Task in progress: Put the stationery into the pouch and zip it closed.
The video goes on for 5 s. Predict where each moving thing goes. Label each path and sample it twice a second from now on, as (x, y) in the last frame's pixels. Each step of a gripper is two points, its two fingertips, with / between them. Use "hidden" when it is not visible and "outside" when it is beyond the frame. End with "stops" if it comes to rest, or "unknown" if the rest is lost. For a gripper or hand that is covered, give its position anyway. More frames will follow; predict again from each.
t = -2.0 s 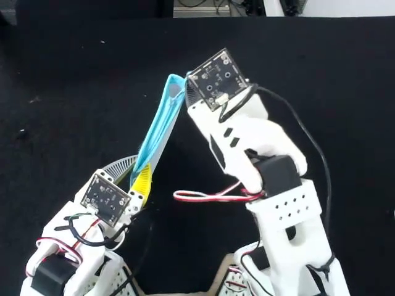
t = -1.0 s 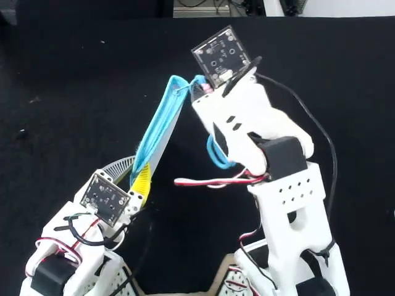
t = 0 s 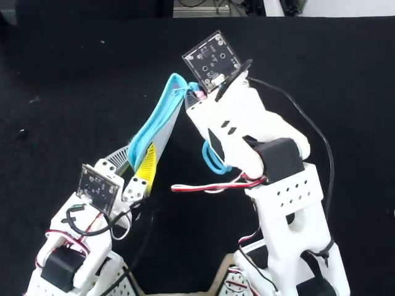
translucent pouch with blue trim: (155, 132) (156, 134) (156, 134) (153, 134) (120, 128) (106, 119) (117, 110) (131, 104) (151, 109) (156, 110) (162, 129)
left gripper: (140, 142)/(153, 144) (142, 144)/(153, 146) (142, 145)/(153, 148) (142, 145)/(152, 148) (108, 136)/(118, 138) (99, 116)/(107, 116) (120, 91)/(127, 92) (144, 75)/(151, 77) (171, 87)/(178, 92) (170, 86)/(177, 91) (154, 92)/(166, 97)
right gripper: (189, 91)/(195, 87) (195, 83)/(201, 80) (199, 74)/(206, 71) (198, 83)/(210, 77) (223, 112)/(235, 107) (240, 137)/(249, 133) (239, 155)/(247, 152) (238, 169)/(245, 166) stops

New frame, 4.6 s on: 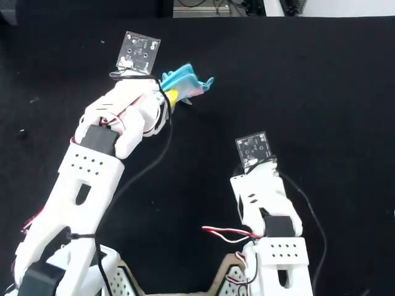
translucent pouch with blue trim: (156, 110) (163, 132) (170, 154) stops
left gripper: (170, 86)/(177, 91) (152, 93)/(164, 98) (133, 100)/(151, 106) (108, 140)/(122, 143) (86, 161)/(101, 164) (89, 176)/(105, 181) (90, 183)/(102, 188) (78, 186)/(86, 186) stops
right gripper: (239, 168)/(246, 166) (239, 168)/(246, 166) (239, 168)/(246, 165) (240, 164)/(249, 162) (242, 164)/(254, 163) (243, 170)/(255, 170) (245, 178)/(253, 178) (246, 179)/(253, 179) (246, 180)/(254, 180) (248, 187)/(255, 187) (249, 191)/(256, 191)

